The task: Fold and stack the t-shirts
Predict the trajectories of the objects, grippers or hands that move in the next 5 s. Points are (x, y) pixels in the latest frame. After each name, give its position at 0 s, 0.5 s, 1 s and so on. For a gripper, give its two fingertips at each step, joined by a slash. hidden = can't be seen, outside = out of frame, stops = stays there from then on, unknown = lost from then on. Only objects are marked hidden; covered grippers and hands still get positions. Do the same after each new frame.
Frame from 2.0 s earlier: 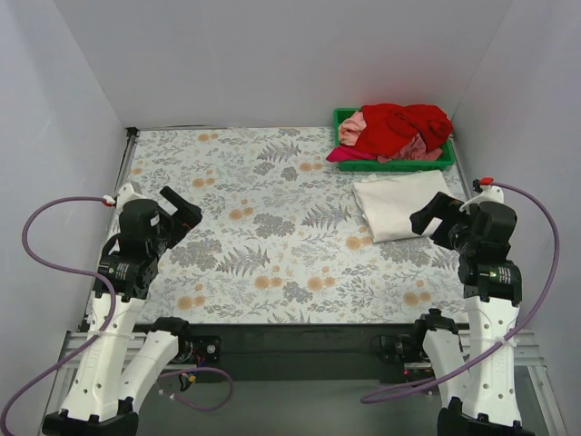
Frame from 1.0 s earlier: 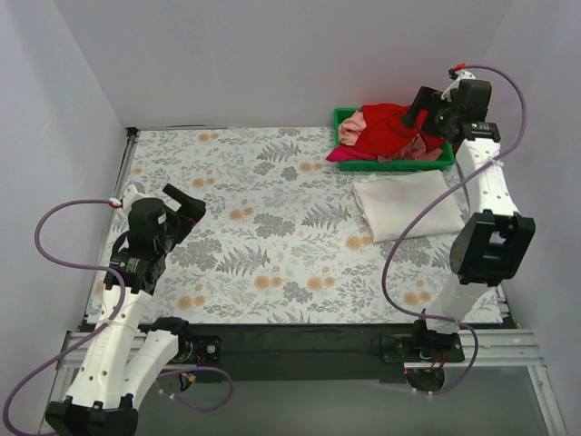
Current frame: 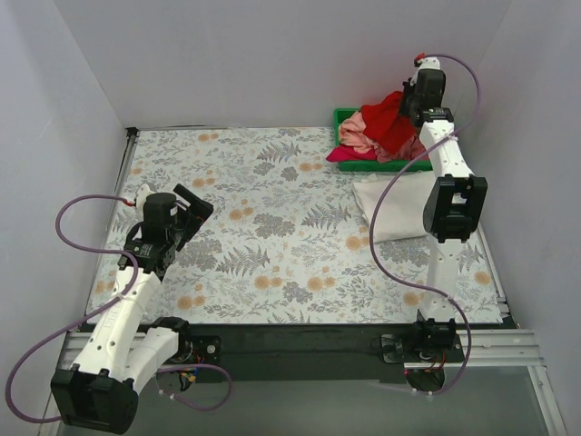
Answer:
red t-shirt: (393, 120) (360, 105) (286, 169) (280, 244) (281, 248) (281, 247) (281, 245) (281, 244) (296, 241) (281, 212) (283, 189)
robot's left gripper: (190, 229)/(210, 204) (184, 228)/(204, 204) (184, 232)/(203, 208) (207, 254)/(226, 229) (221, 295)/(239, 269) (232, 301)/(247, 281) (235, 288)/(241, 280) (227, 279)/(228, 278) (223, 270)/(224, 269) (202, 179)/(203, 178) (142, 101)/(143, 100)
robot's right gripper: (403, 104)/(403, 104) (378, 24)/(378, 24) (293, 89)/(293, 89) (331, 200)/(358, 201) (299, 242)/(325, 230) (277, 241)/(301, 237) (286, 238)/(301, 238) (310, 237)/(310, 237) (344, 239)/(344, 239) (371, 193)/(371, 193) (405, 125)/(405, 125)

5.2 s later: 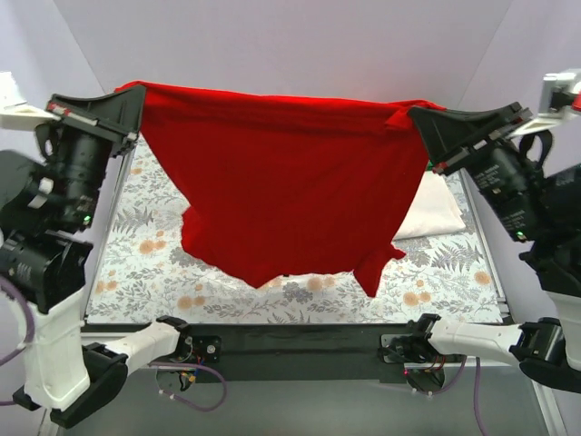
red t-shirt: (285, 181) (284, 150) (272, 111) (264, 186) (274, 226) (275, 232) (275, 232) (273, 232) (268, 232) (264, 235) (272, 242)
robot's left gripper: (142, 83)/(143, 82) (196, 83)/(198, 82) (157, 55)/(159, 54) (188, 241)/(189, 240) (176, 268)/(183, 235) (198, 249)/(210, 219) (228, 219)/(244, 195) (231, 194)/(248, 173) (198, 242)/(213, 216) (235, 279)/(249, 252) (268, 296)/(293, 277)
robot's right gripper: (410, 104)/(410, 104) (360, 64)/(360, 64) (362, 69)/(362, 69) (338, 248)/(338, 248) (345, 267)/(363, 267) (359, 261)/(384, 264) (325, 269)/(350, 270) (299, 259)/(324, 259) (282, 231)/(306, 227) (258, 198)/(280, 192) (278, 189)/(302, 183)

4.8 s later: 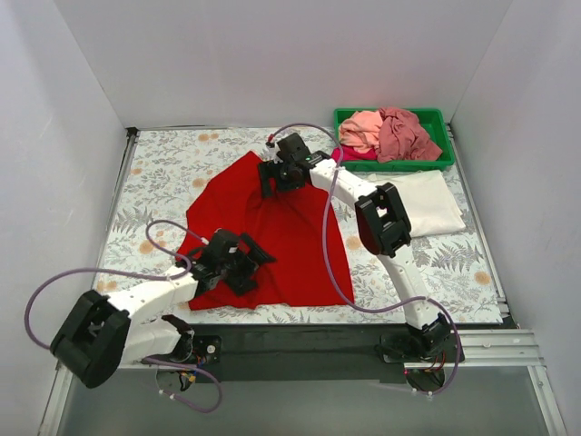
red t-shirt: (269, 238) (275, 248) (277, 250) (277, 250) (265, 235) (255, 213) (248, 211) stops
robot's left gripper: (257, 285)/(275, 261) (255, 285)/(280, 266) (223, 242)/(248, 220) (227, 210)/(251, 193) (208, 189)/(228, 170) (196, 170)/(214, 151) (181, 179)/(198, 157) (180, 236)/(197, 207) (185, 292)/(196, 260) (186, 293)/(189, 284) (182, 286)/(186, 273)
robot's right gripper: (262, 197)/(284, 190) (301, 181)/(328, 177) (300, 211)/(326, 207) (286, 203)/(310, 199) (292, 185)/(314, 183) (295, 163)/(316, 162) (294, 162)/(316, 158) (293, 217)/(317, 208) (305, 258)/(329, 254) (306, 254)/(330, 251) (307, 253)/(332, 251)

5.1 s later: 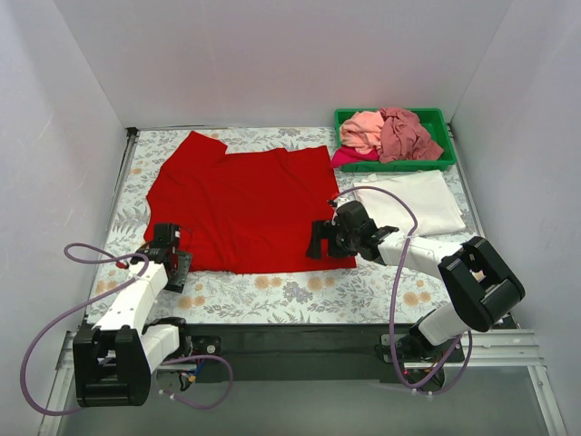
red t-shirt: (244, 210) (244, 210) (245, 210) (242, 216) (243, 216) (243, 216) (243, 216) (243, 216) (244, 213) (246, 196) (246, 196)
robot's left gripper: (181, 283)/(186, 266) (187, 272)/(188, 270) (179, 264)/(179, 262) (172, 281)/(177, 264) (180, 281)/(190, 249) (182, 268)/(193, 237) (182, 238)/(197, 209) (188, 223)/(206, 199) (191, 212)/(211, 191) (195, 189)/(214, 169) (186, 223)/(205, 198)
robot's right gripper: (307, 253)/(332, 251) (308, 253)/(332, 251) (311, 254)/(335, 252) (313, 255)/(337, 252) (318, 257)/(343, 255) (323, 250)/(349, 247) (318, 232)/(345, 229) (312, 205)/(338, 202) (313, 202)/(338, 200) (311, 188)/(335, 187) (321, 198)/(347, 194)

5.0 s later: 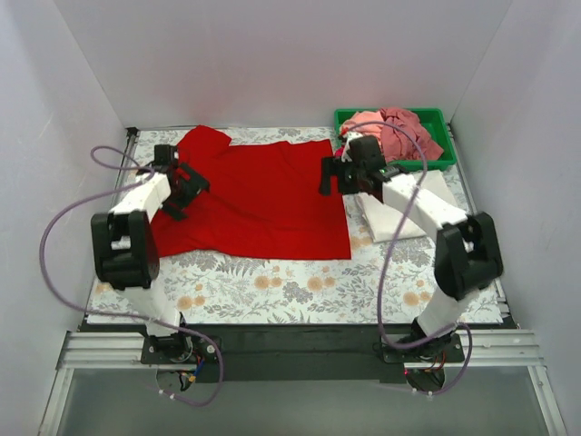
robot's left gripper: (188, 216)/(207, 192) (176, 260)/(191, 230) (171, 271)/(179, 245) (175, 251)/(175, 250) (172, 238)/(172, 236) (173, 245)/(174, 244) (169, 283)/(176, 253) (176, 257)/(187, 228) (174, 257)/(185, 229) (158, 243)/(168, 216) (160, 267)/(168, 237)
robot's right gripper: (319, 190)/(345, 187) (328, 253)/(353, 251) (328, 254)/(353, 251) (332, 262)/(356, 260) (333, 257)/(347, 257) (349, 246)/(349, 246) (364, 265)/(364, 265) (362, 262)/(362, 262) (361, 264)/(361, 264) (362, 266)/(362, 266) (357, 263)/(366, 262)

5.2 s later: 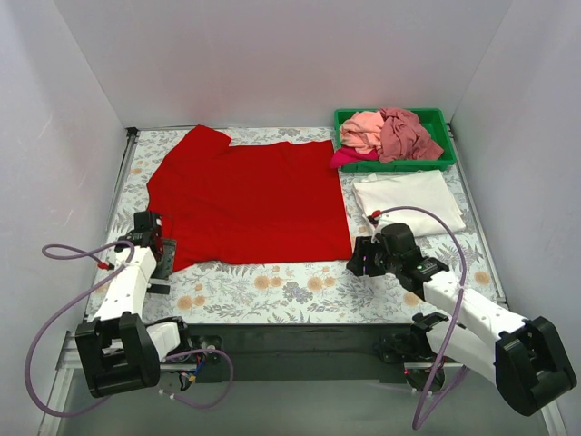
red t-shirt: (245, 201) (245, 201) (245, 201) (245, 201) (245, 201) (245, 201) (245, 206) (245, 216) (242, 206) (240, 200) (241, 199)
robot's left gripper: (167, 288)/(171, 257) (170, 291)/(173, 271) (169, 286)/(170, 273) (166, 282)/(167, 262) (168, 261)/(168, 259) (167, 266)/(167, 265) (167, 273)/(167, 271) (164, 274)/(164, 272) (160, 255)/(160, 253) (158, 221)/(159, 219) (160, 214)/(161, 211)
robot's right gripper: (347, 265)/(362, 262) (347, 259)/(363, 257) (347, 264)/(364, 262) (347, 261)/(364, 259) (345, 260)/(363, 259) (341, 259)/(355, 259) (348, 256)/(348, 256) (355, 255)/(355, 255) (358, 235)/(358, 235) (353, 201)/(353, 201) (344, 184)/(344, 184)

